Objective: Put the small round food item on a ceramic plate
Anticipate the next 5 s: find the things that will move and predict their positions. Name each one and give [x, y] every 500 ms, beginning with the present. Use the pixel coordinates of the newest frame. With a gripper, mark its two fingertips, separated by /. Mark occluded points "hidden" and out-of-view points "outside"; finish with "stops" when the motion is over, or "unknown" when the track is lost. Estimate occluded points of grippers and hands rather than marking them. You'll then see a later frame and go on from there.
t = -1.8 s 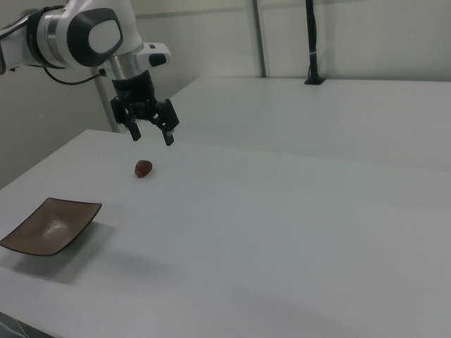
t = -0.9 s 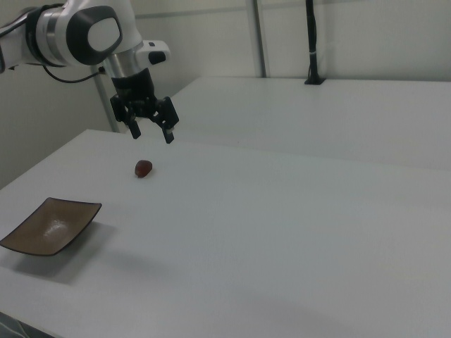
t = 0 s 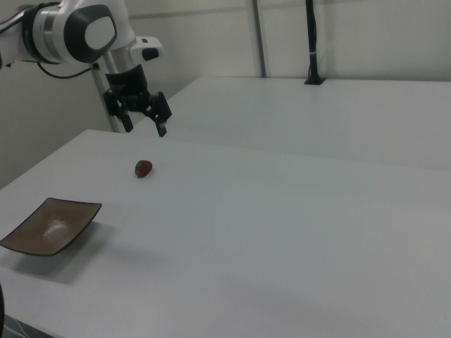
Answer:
small round dark red fruit: [144, 168] [144, 168] [144, 168] [144, 168] [144, 168] [144, 168] [144, 168] [144, 167] [144, 164] [130, 149] [115, 132]
gripper: [162, 135]/[132, 131] [152, 118]/[124, 113] [141, 120]/[116, 113] [141, 131]/[118, 124] [144, 150]/[122, 143] [150, 162]/[129, 157] [153, 167]/[132, 164] [151, 171]/[139, 170] [148, 168]/[142, 167] [141, 142]/[134, 141] [128, 121]/[121, 120]

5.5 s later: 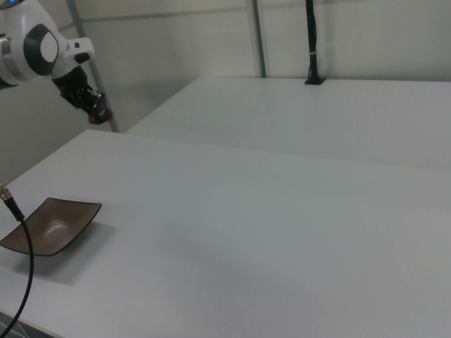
small round dark red fruit: [100, 116] [77, 140] [57, 164] [51, 189] [46, 214] [45, 229] [48, 234] stops
gripper: [104, 120]/[97, 118] [81, 136]/[73, 134] [59, 168]/[50, 167] [45, 204]/[35, 202] [47, 223]/[38, 221] [50, 230]/[40, 228] [58, 229]/[32, 223] [70, 175]/[43, 171] [92, 130]/[68, 124] [120, 122]/[99, 114] [145, 130]/[117, 123]

